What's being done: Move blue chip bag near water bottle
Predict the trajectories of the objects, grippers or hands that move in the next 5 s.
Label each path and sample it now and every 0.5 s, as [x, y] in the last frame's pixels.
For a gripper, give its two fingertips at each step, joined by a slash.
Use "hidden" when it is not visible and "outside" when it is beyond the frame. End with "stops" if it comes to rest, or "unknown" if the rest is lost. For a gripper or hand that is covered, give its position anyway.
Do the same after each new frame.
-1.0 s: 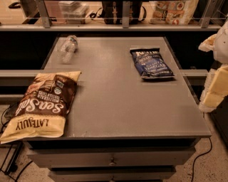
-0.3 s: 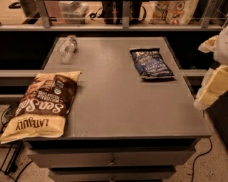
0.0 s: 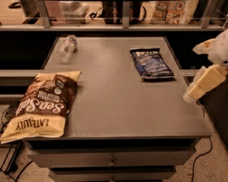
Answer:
blue chip bag: [151, 64] [151, 64] [151, 64] [151, 64] [151, 64] [151, 63] [149, 63] [145, 62] [134, 55] [118, 48] [107, 47]
white gripper with yellow fingers: [187, 99]/[194, 50] [172, 89]/[183, 50] [162, 83]/[176, 50] [154, 83]/[169, 54] [149, 82]/[164, 58] [148, 79]/[162, 58] [148, 74]/[160, 60] [147, 65]/[154, 57] [139, 56]/[144, 49] [122, 49]/[127, 41] [111, 47]/[116, 39]

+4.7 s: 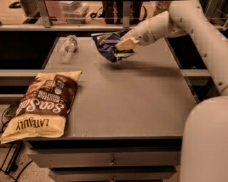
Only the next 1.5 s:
blue chip bag: [112, 46] [104, 47] [96, 49] [91, 50]
white gripper with yellow fingers: [116, 47]/[121, 39] [108, 48]/[113, 40] [100, 49]/[104, 41] [95, 50]/[99, 42]

